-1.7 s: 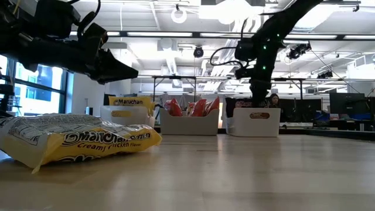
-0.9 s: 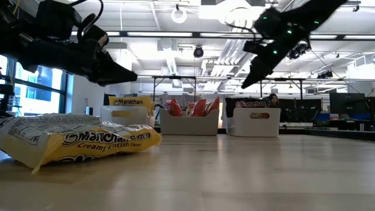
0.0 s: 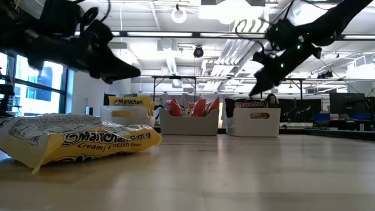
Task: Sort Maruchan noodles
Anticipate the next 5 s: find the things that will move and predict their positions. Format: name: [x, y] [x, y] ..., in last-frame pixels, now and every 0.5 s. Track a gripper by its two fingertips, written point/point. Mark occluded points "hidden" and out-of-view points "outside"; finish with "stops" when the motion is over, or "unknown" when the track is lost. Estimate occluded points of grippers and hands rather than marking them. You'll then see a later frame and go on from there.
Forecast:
yellow creamy chicken ramen packet: [76, 141] [76, 141] [76, 141] [76, 141] [76, 141] [89, 140] [119, 139] [136, 139] stops
red noodle packet: hidden hidden hidden hidden hidden [37, 101] [100, 96] [133, 89] [134, 86] [136, 84] [144, 82]
robot's left gripper: [140, 74]/[139, 73] [64, 91]/[59, 86] outside outside outside [51, 81]/[51, 81] [115, 67]/[115, 67] [131, 61]/[131, 61] [137, 53]/[137, 53] [137, 53]/[137, 53] [136, 48]/[135, 45]
robot's right gripper: [249, 97]/[249, 97] [235, 78]/[235, 78] [234, 73]/[234, 73] [234, 71]/[234, 71] [234, 72]/[234, 72] [223, 71]/[223, 71] [175, 72]/[179, 86] [136, 63]/[143, 80] [132, 80]/[140, 95] [132, 83]/[136, 90] [137, 88]/[139, 92]

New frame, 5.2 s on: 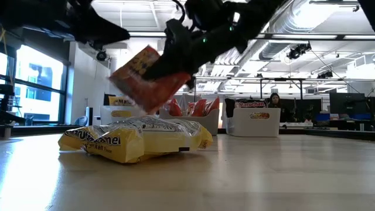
yellow creamy chicken ramen packet: [136, 139] [136, 139] [136, 139] [136, 139] [136, 139] [136, 139] [136, 139] [136, 139] [136, 139] [139, 139] [145, 139]
red noodle packet: [149, 80] [162, 90] [176, 99] [189, 108] [187, 108] [185, 107] [183, 110] stops
robot's left gripper: [130, 37]/[129, 35] [125, 30]/[124, 27] [125, 33]/[124, 31] [125, 35]/[124, 33] [125, 36]/[124, 35] [125, 37]/[124, 35] [125, 37]/[124, 35] [125, 37]/[124, 35] [126, 40]/[125, 39] [124, 47]/[121, 45] [93, 92]/[84, 91]
robot's right gripper: [145, 79]/[147, 84] [175, 73]/[180, 76] [185, 99]/[190, 101] [182, 108]/[188, 110] [180, 89]/[191, 91] [185, 97]/[186, 97] [183, 103]/[183, 103] [180, 99]/[180, 99] [178, 83]/[178, 83] [163, 81]/[163, 81] [201, 75]/[201, 75]

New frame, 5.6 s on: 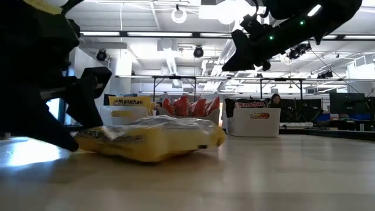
yellow creamy chicken ramen packet: [151, 138] [174, 122] [189, 107] [193, 103] [194, 104] [190, 104] [188, 103] [188, 101] [180, 90] [171, 77] [162, 63]
robot's left gripper: [101, 135]/[75, 147] [118, 112]/[117, 113] [152, 78]/[152, 78] [161, 76]/[161, 76] [160, 75]/[160, 75] [159, 72]/[159, 72] [159, 67]/[159, 67] [159, 66]/[159, 66] [145, 25]/[143, 20] [135, 23]/[119, 6] [164, 8]/outside
robot's right gripper: [222, 70]/[222, 70] [220, 64]/[220, 64] [219, 52]/[220, 54] [178, 59]/[191, 73] [178, 84]/[197, 89] [219, 101]/[226, 90] [204, 130]/[218, 115] [189, 117]/[200, 112] [192, 72]/[196, 74] [173, 76]/[175, 78] [172, 75]/[175, 77]

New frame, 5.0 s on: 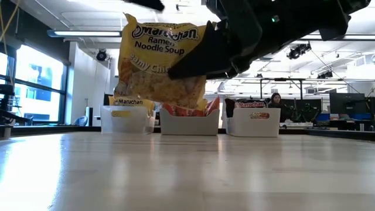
yellow creamy chicken ramen packet: [162, 63] [160, 58] [159, 57] [136, 47] [120, 51] [126, 77] [129, 99] [131, 103] [126, 113] stops
robot's left gripper: [164, 8]/outside [170, 46]/[159, 40] [169, 55]/[162, 53] [153, 36]/[147, 34] [123, 51]/[119, 52] [132, 69]/[130, 69] [131, 96]/[130, 97] [132, 99]/[130, 102] [131, 102]/[129, 104] [133, 81]/[133, 84] [150, 62]/[149, 61]
robot's right gripper: [172, 75]/[175, 77] [169, 68]/[171, 70] [168, 67]/[171, 70] [174, 50]/[180, 53] [201, 61]/[202, 61] [196, 66]/[196, 66] [197, 67]/[197, 67] [197, 67]/[197, 67] [196, 68]/[196, 67] [207, 63]/[207, 63] [301, 82]/[301, 82]

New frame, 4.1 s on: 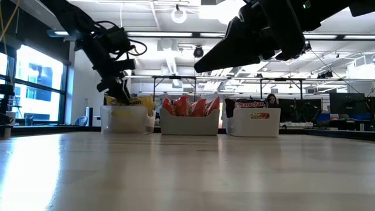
black Fire Noodle packet: hidden hidden hidden hidden [362, 140] [362, 140] [334, 135] [297, 134] [278, 134] [243, 134] [240, 134]
robot's left gripper: [130, 101]/[129, 104] [136, 75]/[137, 76] [148, 58]/[148, 56] [145, 51]/[145, 51] [190, 75]/[187, 70] [220, 98]/[218, 93] [213, 105]/[211, 100] [215, 102]/[214, 98] [198, 98]/[195, 95] [192, 91]/[191, 88] [187, 110]/[183, 106]
robot's right gripper: [196, 68]/[196, 68] [217, 66]/[217, 66] [348, 78]/[348, 78] outside outside outside outside [324, 125]/[324, 125] [302, 118]/[302, 118] [271, 120]/[271, 120] [261, 80]/[261, 80]

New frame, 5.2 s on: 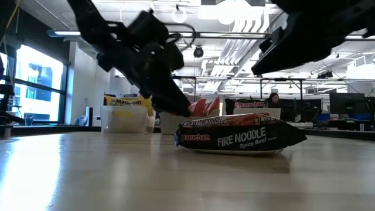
black Fire Noodle packet: [239, 134] [236, 133] [234, 133] [231, 132] [234, 134] [234, 134] [236, 135] [242, 133] [245, 129] [245, 125] [245, 120]
robot's left gripper: [190, 114]/[188, 106] [201, 129]/[197, 124] [205, 132]/[196, 133] [204, 139]/[202, 140] [211, 113]/[211, 113] [195, 128]/[196, 120] [206, 139]/[207, 130] [214, 127]/[213, 127] [219, 103]/[219, 103] [220, 104]/[220, 104] [221, 94]/[221, 94]
robot's right gripper: [255, 70]/[255, 70] [244, 77]/[244, 77] [243, 77]/[243, 77] [241, 92]/[240, 98] [246, 104]/[248, 119] [243, 95]/[243, 113] [243, 95]/[243, 112] [250, 108]/[252, 124] [250, 83]/[249, 111] [248, 86]/[250, 114] [244, 89]/[248, 116]

